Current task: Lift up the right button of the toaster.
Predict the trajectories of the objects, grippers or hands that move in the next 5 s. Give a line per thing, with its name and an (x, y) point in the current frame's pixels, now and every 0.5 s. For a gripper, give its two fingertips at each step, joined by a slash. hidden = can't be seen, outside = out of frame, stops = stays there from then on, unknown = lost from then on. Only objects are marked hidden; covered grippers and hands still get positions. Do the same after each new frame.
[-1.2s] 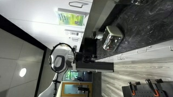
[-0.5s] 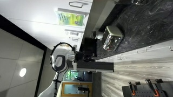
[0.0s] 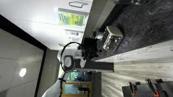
gripper: (101, 51)/(98, 55) (106, 50)/(103, 55) (110, 48)/(108, 53) (113, 47)/(110, 52) (113, 46)/(110, 51) (116, 42)/(114, 47) (120, 39)/(119, 42) (120, 41)/(120, 41) (120, 41)/(120, 41) (121, 40)/(121, 40) (121, 39)/(121, 39)

